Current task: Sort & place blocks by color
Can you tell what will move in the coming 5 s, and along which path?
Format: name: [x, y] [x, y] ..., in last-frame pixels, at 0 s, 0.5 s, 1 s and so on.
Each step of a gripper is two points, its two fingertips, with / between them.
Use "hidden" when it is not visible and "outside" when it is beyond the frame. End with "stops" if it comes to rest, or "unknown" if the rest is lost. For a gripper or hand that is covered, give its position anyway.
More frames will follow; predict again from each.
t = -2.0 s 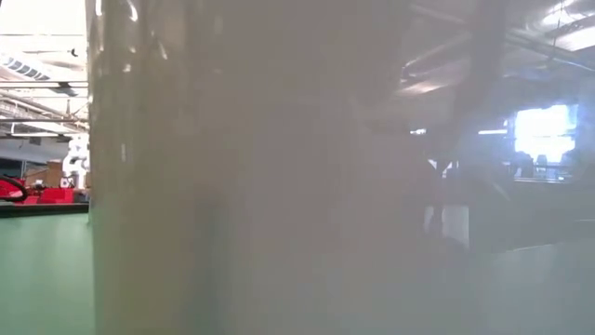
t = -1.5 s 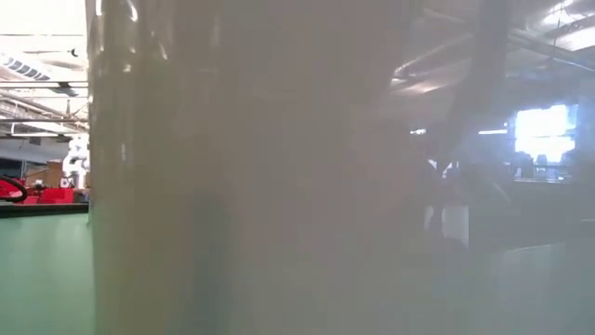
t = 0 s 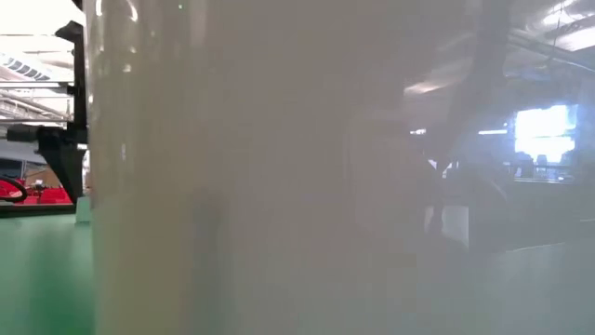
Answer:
black robot gripper: [78, 207]/[139, 210] [90, 218]/[119, 218] outside outside outside outside outside outside outside outside outside

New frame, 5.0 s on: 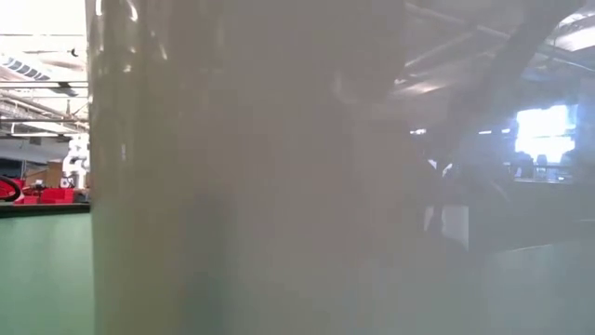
black robot gripper: outside [108, 166]/[167, 171] [108, 177]/[167, 181] [113, 189]/[173, 191] [115, 191]/[175, 193] [115, 192]/[175, 194] [122, 197]/[176, 199] [138, 212]/[178, 212] outside outside outside

